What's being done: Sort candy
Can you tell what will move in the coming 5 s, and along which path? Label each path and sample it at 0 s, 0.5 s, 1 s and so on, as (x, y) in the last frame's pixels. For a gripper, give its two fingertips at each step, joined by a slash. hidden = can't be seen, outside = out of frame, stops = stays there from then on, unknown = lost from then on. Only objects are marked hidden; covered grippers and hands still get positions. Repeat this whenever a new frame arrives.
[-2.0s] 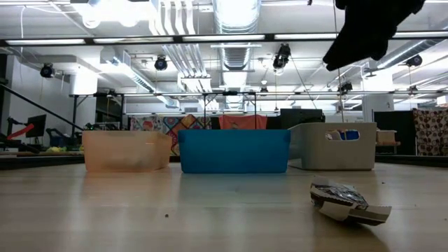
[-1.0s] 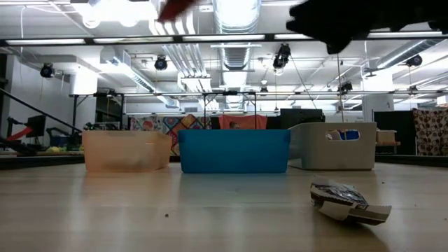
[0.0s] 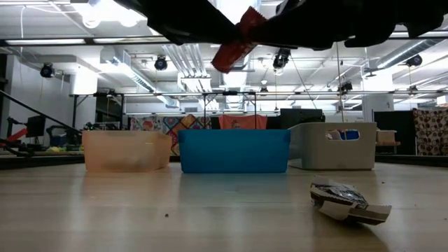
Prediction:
red Skittles packet: (239, 40) (243, 48) (269, 75) (318, 111) hidden hidden hidden hidden hidden hidden hidden
brown Hershey's candy: (348, 202) (348, 202) (348, 202) (348, 202) (348, 202) (348, 202) (349, 203) (344, 201) (321, 192) (307, 191) (307, 191)
robot's left gripper: (241, 38)/(241, 38) (240, 40)/(240, 40) (220, 61)/(221, 62) (204, 71)/(208, 71) (210, 66)/(216, 62) (260, 81)/(270, 74) (319, 145)/(348, 147) (328, 186)/(364, 201) (331, 180)/(333, 181) (297, 98)/(297, 98) (262, 150)/(271, 146)
robot's right gripper: (248, 40)/(243, 41) (249, 42)/(248, 42) (274, 73)/(274, 73) (319, 104)/(319, 104) (314, 102)/(322, 101) (319, 65)/(323, 69) (342, 36)/(340, 48) stops

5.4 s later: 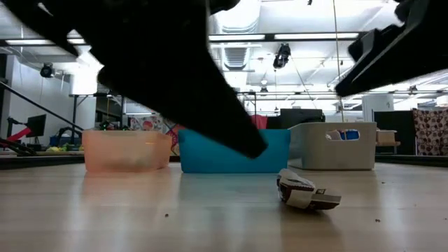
brown Hershey's candy: (307, 191) (307, 191) (287, 187) (253, 176) (241, 165) (243, 145) (240, 62) (238, 98) hidden hidden hidden
robot's left gripper: (251, 146)/(262, 147) (185, 177)/(174, 197) (180, 173)/(164, 195) (186, 166)/(176, 186) (192, 162)/(184, 180) (179, 152)/(169, 172) (144, 39)/(131, 40) (144, 23)/(141, 31) (173, 46)/(167, 45) (150, 59)/(144, 55) (137, 59)/(131, 51)
robot's right gripper: (355, 85)/(341, 91) (324, 108)/(301, 119) (313, 191)/(296, 169) outside/(279, 220) (251, 224)/(250, 207) (244, 195)/(244, 195) (246, 57)/(246, 57) (240, 110)/(240, 110) (243, 123)/(249, 124) (271, 84)/(271, 88) (319, 67)/(313, 73)

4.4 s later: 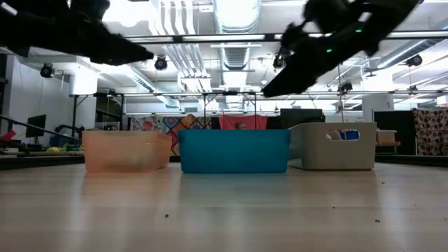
robot's left gripper: (153, 55)/(147, 52) (141, 54)/(135, 47) (136, 76)/(132, 66) (134, 104)/(134, 89) (114, 51)/(100, 27) (98, 9)/outside (101, 13)/outside (105, 21)/outside (108, 28)/outside (110, 36)/(91, 7) (112, 43)/(94, 15)
robot's right gripper: (261, 92)/(262, 95) (310, 72)/(307, 77) (345, 59)/(335, 65) (355, 58)/(345, 61) (355, 63)/(345, 67) (356, 70)/(346, 74) (355, 68)/(346, 79) (355, 66)/(346, 74) (348, 77)/(342, 82) (357, 62)/(345, 69) (357, 66)/(345, 71)

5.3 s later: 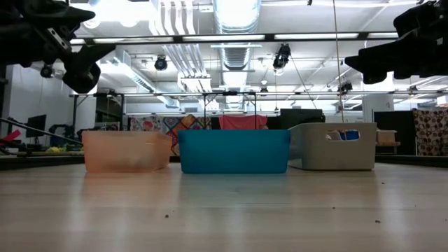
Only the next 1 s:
robot's left gripper: (113, 47)/(95, 19) (114, 52)/(97, 26) (115, 57)/(98, 31)

